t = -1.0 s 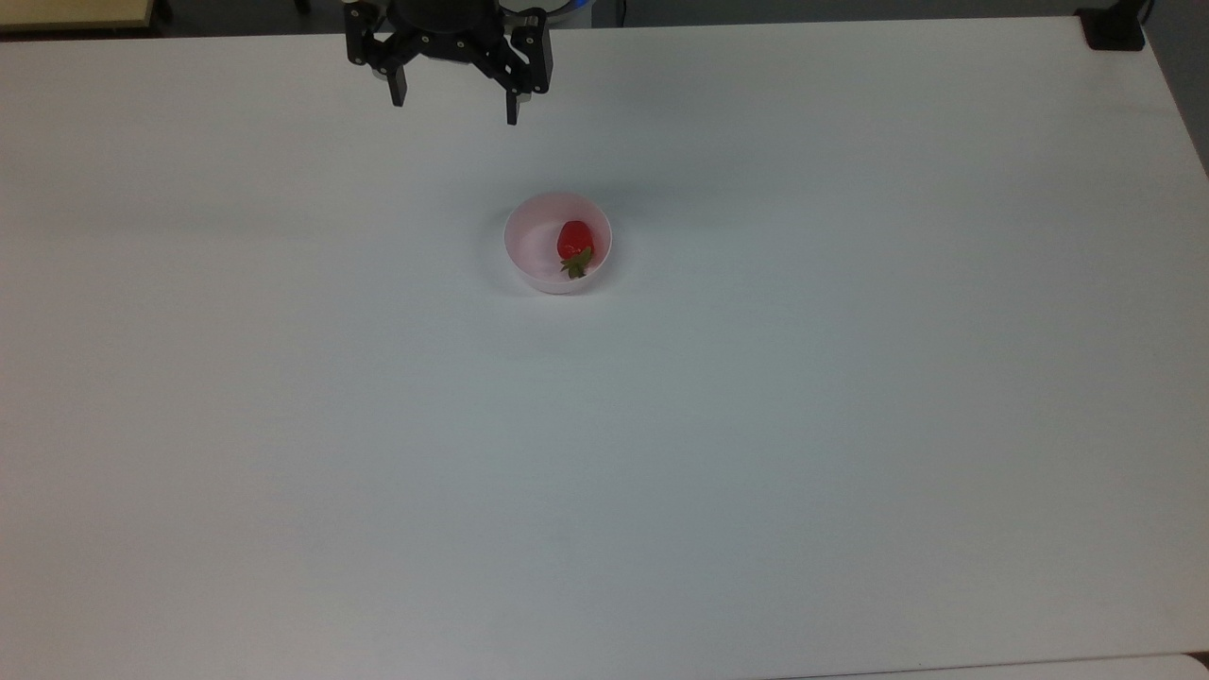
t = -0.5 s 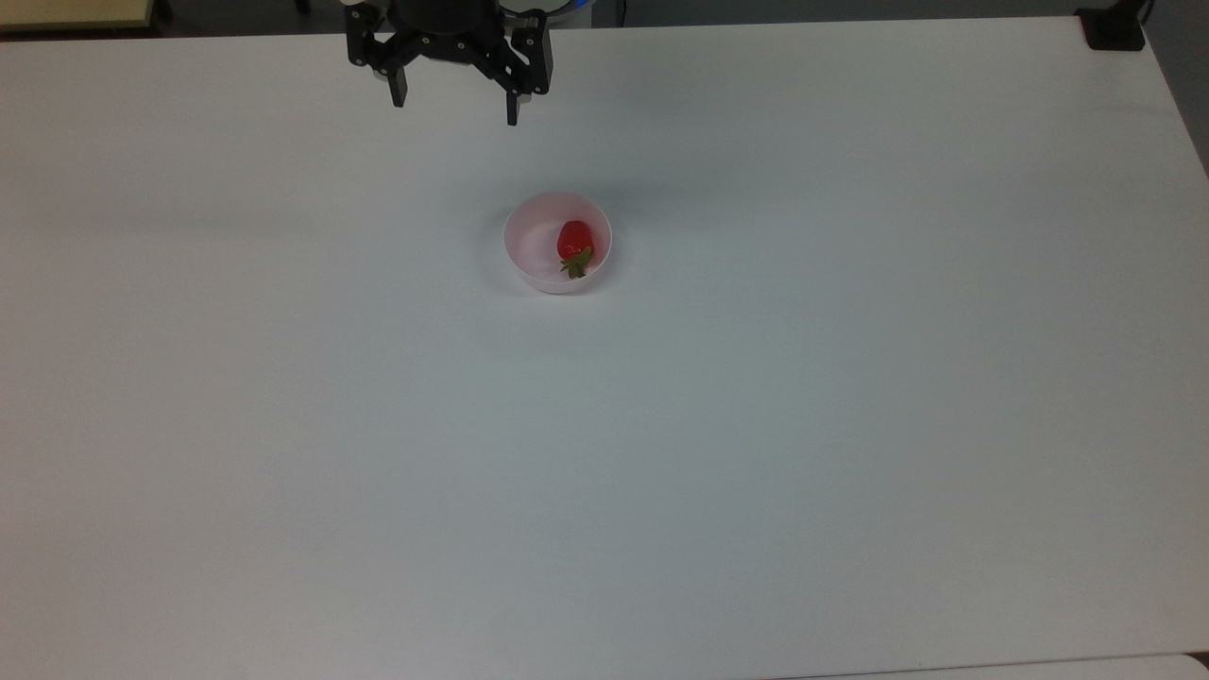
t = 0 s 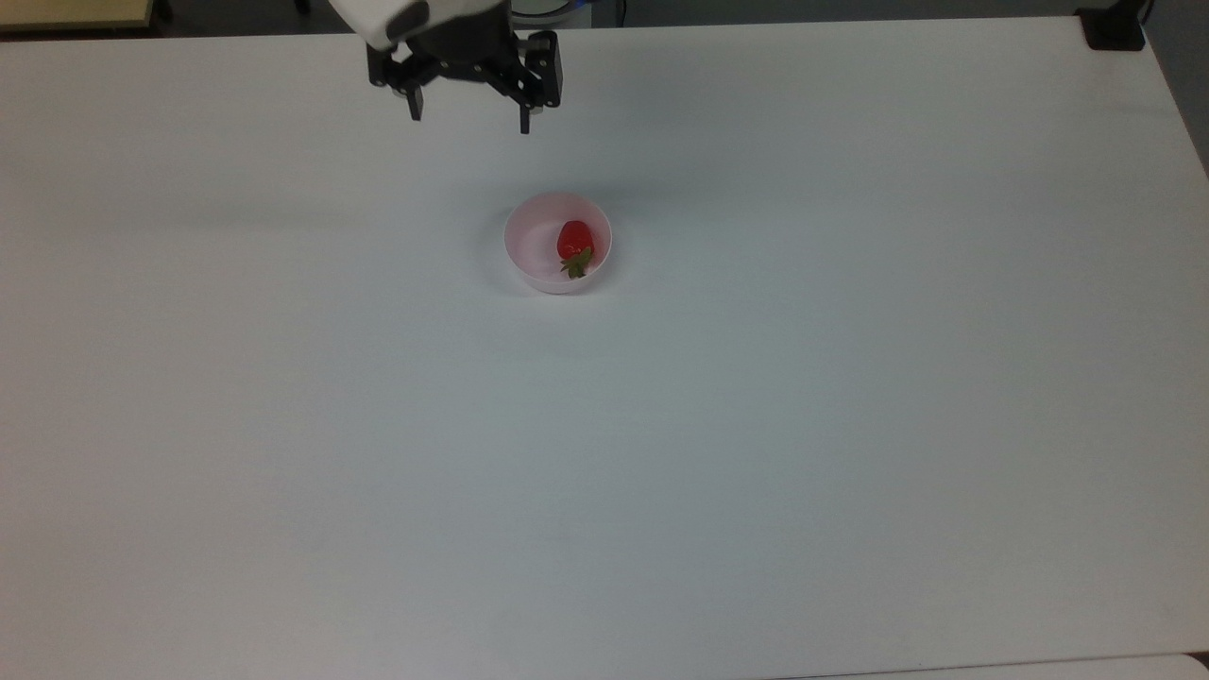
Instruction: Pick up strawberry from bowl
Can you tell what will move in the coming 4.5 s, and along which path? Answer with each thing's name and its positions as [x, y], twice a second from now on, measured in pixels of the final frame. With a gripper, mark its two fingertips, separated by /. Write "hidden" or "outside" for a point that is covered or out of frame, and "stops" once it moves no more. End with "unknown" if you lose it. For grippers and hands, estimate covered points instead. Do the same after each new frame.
red strawberry: [576, 247] [576, 247] [576, 247] [576, 247] [570, 247] [560, 245] [509, 236] [406, 246] [313, 315] [242, 326]
gripper: [421, 108]/[520, 116] [484, 162]/[564, 154] [514, 210]/[578, 201] [531, 215]/[588, 208] [534, 224]/[590, 216] [545, 230]/[581, 225] [518, 212]/[558, 209] [396, 228]/[439, 229] [310, 251]/[392, 257] [352, 160]/[454, 165]

